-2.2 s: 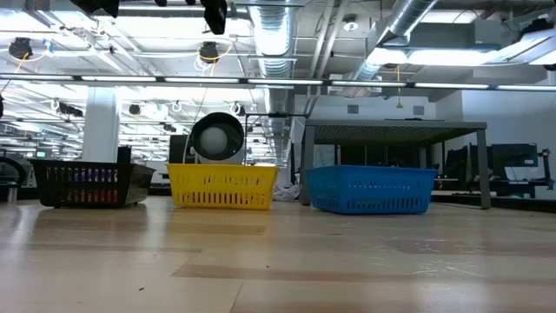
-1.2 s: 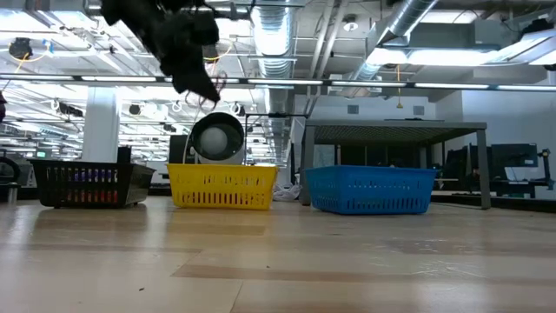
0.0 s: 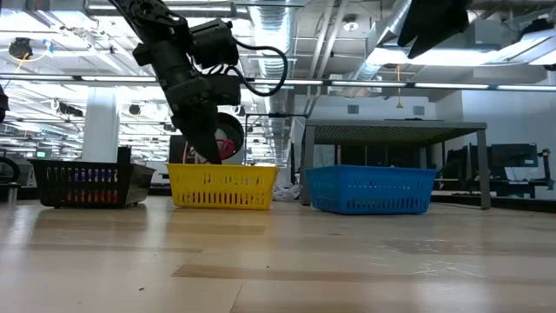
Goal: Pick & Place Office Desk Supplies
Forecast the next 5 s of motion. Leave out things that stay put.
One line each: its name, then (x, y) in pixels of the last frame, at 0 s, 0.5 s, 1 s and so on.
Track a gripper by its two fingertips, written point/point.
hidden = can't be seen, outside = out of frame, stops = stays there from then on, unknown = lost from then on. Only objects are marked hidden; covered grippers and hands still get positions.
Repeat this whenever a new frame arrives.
blue plastic basket: (370, 190) (370, 190) (370, 190) (370, 190) (370, 190) (370, 190) (370, 190) (370, 190) (369, 190) (363, 190) (353, 190)
robot's left gripper: (218, 166)/(218, 166) (222, 165)/(222, 163) (226, 165)/(229, 160) (230, 48)/(232, 25) (218, 22)/outside (228, 21)/outside (226, 28)/(221, 4) stops
robot's right gripper: (398, 47)/(408, 59) (396, 46)/(407, 58) (394, 44)/(404, 57) (387, 41)/(390, 56) (387, 77)/(385, 93) (335, 103)/(355, 118) (303, 151)/(329, 156) (313, 176)/(337, 176) (313, 193)/(334, 193) (314, 195)/(331, 196) (319, 213)/(329, 213)

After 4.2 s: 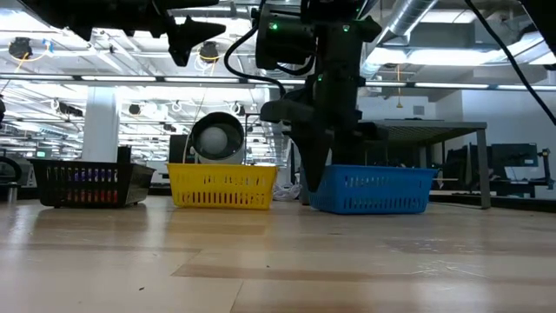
blue plastic basket: (368, 190) (359, 190) (350, 190) (362, 185) (396, 155) (420, 85) (411, 61) (409, 67) (415, 82) (424, 97) (431, 107)
robot's left gripper: (225, 27)/(218, 2) (225, 28)/(218, 2) (225, 28)/(218, 2) (225, 28)/(218, 2) (225, 23)/outside (225, 23)/outside (226, 13)/outside (226, 13)/outside (227, 20)/outside stops
robot's right gripper: (313, 195)/(334, 195) (313, 199)/(327, 199) (322, 214)/(328, 214) (360, 208)/(361, 208) (414, 196)/(414, 196) (431, 90)/(431, 90) (428, 62)/(428, 62) (422, 67)/(422, 67) (423, 80)/(423, 80) (435, 102)/(435, 102) (445, 121)/(445, 121)

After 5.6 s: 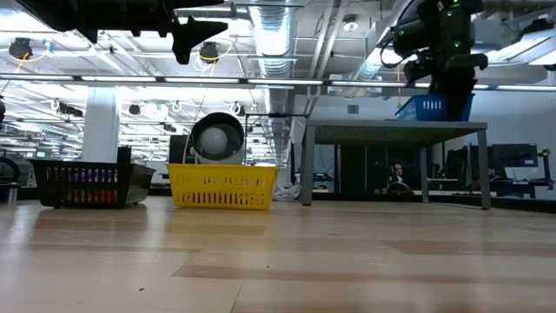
robot's left gripper: (227, 25)/(223, 0) (227, 25)/(223, 0) (227, 25)/(223, 0) (227, 23)/outside (227, 23)/outside (227, 23)/outside (227, 28)/(224, 4) (219, 51)/(219, 30) (201, 62)/(202, 41) (199, 67)/(199, 47) (197, 72)/(198, 52)
robot's right gripper: (451, 123)/(449, 124) (454, 122)/(449, 125) (454, 121)/(449, 123) (441, 106)/(438, 109) (446, 104)/(442, 108) (431, 84)/(429, 89) (375, 35)/(371, 46) (302, 62)/(301, 74) (251, 115)/(254, 119) (237, 154)/(243, 156) (228, 160)/(233, 162)

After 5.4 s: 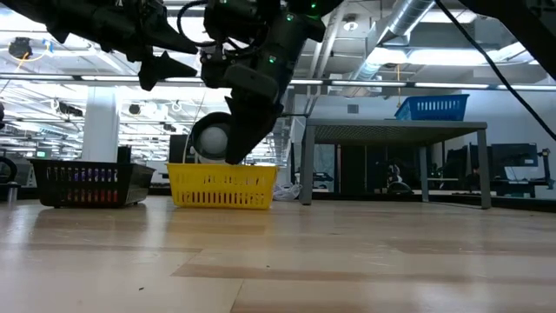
yellow plastic basket: (222, 186) (222, 186) (232, 186) (248, 187) (282, 188) (309, 188) (324, 189) stops
robot's left gripper: (197, 73)/(197, 53) (196, 72)/(197, 53) (189, 69)/(191, 51) (188, 67)/(190, 50) (181, 75)/(179, 54) (173, 86)/(168, 63) (173, 97)/(168, 74) (176, 94)/(171, 71) (185, 90)/(182, 69) (189, 87)/(186, 66) (190, 75)/(187, 55)
robot's right gripper: (230, 164)/(233, 165) (235, 166)/(241, 168) (248, 185)/(251, 185) (269, 189)/(269, 189) (340, 193)/(340, 193) (390, 186)/(390, 186) (397, 186)/(389, 187) (417, 168)/(385, 172) (269, 73)/(276, 94) (261, 117)/(278, 125) (283, 159)/(304, 163)

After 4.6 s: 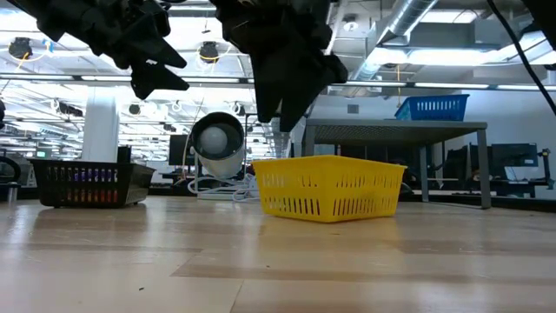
yellow plastic basket: (328, 189) (328, 189) (328, 189) (334, 164) (341, 140) (334, 81) (335, 32) (343, 47) (353, 87) (368, 100) (376, 107)
robot's left gripper: (188, 87)/(186, 66) (188, 63)/(183, 41) (162, 44)/(147, 15) (162, 36)/(147, 5) (162, 36)/(147, 6) (163, 37)/(148, 7) (163, 37)/(148, 7) (163, 37)/(148, 7) (165, 39)/(152, 10) stops
robot's right gripper: (265, 124)/(285, 132) (280, 166)/(301, 170) (288, 203)/(307, 203) (304, 221)/(311, 220) (357, 198)/(357, 198) (371, 91)/(371, 91) (340, 20)/(340, 20) (342, 45)/(342, 45) (360, 93)/(360, 93) (374, 116)/(374, 116) (386, 120)/(386, 121)

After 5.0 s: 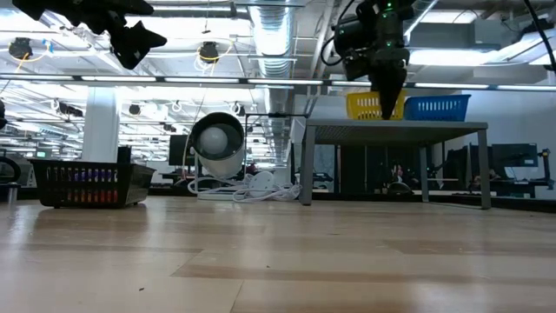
black plastic basket with markers: (92, 183) (92, 183) (92, 183) (92, 183) (92, 183) (92, 183) (92, 183) (92, 183) (95, 184) (119, 185) (142, 186)
robot's left gripper: (166, 41)/(154, 13) (166, 41)/(154, 13) (169, 37)/(156, 9) (168, 37)/(156, 9) (136, 95)/(125, 68) (61, 145)/(52, 139) (63, 155)/(70, 155) (58, 156)/(78, 157) (55, 172)/(74, 176) (78, 175)/(91, 177) (125, 176)/(135, 173)
robot's right gripper: (386, 120)/(386, 121) (388, 119)/(388, 122) (388, 117)/(387, 122) (386, 105)/(386, 111) (379, 85)/(379, 92) (360, 54)/(358, 64) (346, 33)/(342, 46) (345, 34)/(339, 43) (345, 19)/(339, 31) (344, 16)/(338, 28) (355, 4)/(346, 18)

